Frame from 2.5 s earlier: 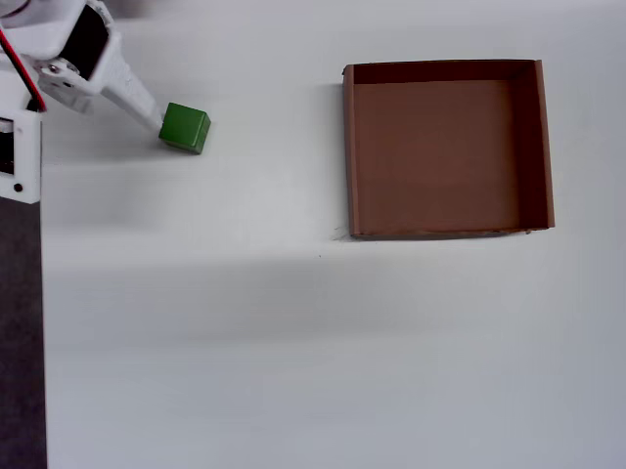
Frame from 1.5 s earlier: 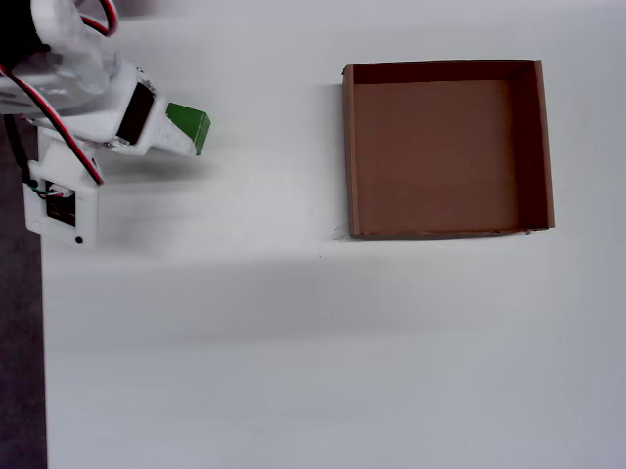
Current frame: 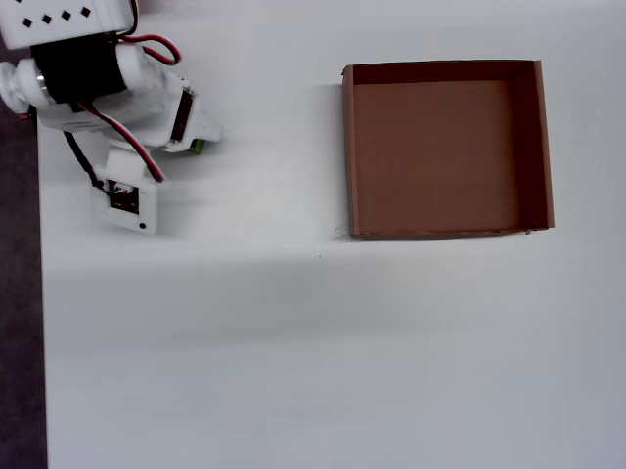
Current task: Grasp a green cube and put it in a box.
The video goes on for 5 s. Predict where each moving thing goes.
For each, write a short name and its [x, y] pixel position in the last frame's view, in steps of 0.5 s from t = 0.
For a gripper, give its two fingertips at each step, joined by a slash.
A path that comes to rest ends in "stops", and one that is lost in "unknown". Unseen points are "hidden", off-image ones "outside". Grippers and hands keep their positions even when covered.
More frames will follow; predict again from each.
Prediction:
green cube: [185, 128] [185, 128] [185, 128] [185, 128] [185, 128] [185, 128] [185, 128] [187, 126] [189, 124] [211, 125] [252, 124]
gripper: [142, 108]/[171, 127] [138, 94]/[167, 114] [135, 100]/[160, 118] [137, 117]/[161, 135] [139, 117]/[160, 132] [141, 116]/[161, 130] [145, 113]/[162, 125] [144, 111]/[155, 119] [142, 109]/[154, 117] [155, 118]/[168, 125] [204, 134]/[219, 139]

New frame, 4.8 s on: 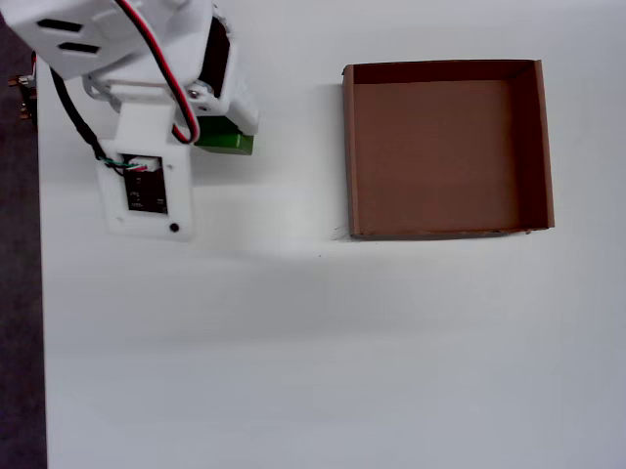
green cube: [226, 126] [286, 125] [341, 127] hidden hidden hidden hidden hidden hidden [391, 135] [391, 135]
gripper: [177, 128]/[191, 134] [236, 139]/[251, 143] [308, 149]/[323, 151] [363, 144]/[378, 144] [355, 145]/[369, 145] [363, 158]/[377, 158] [361, 156]/[376, 157] [358, 155]/[379, 155] [290, 138]/[313, 142] [158, 113]/[179, 123] [107, 99]/[127, 107]

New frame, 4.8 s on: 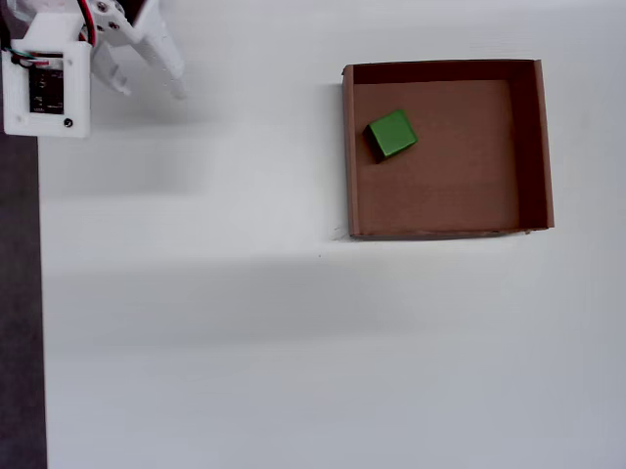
gripper: [115, 106]/[135, 114] [102, 96]/[122, 104] [107, 99]/[124, 107] [108, 88]/[125, 97] [108, 83]/[126, 92] stops

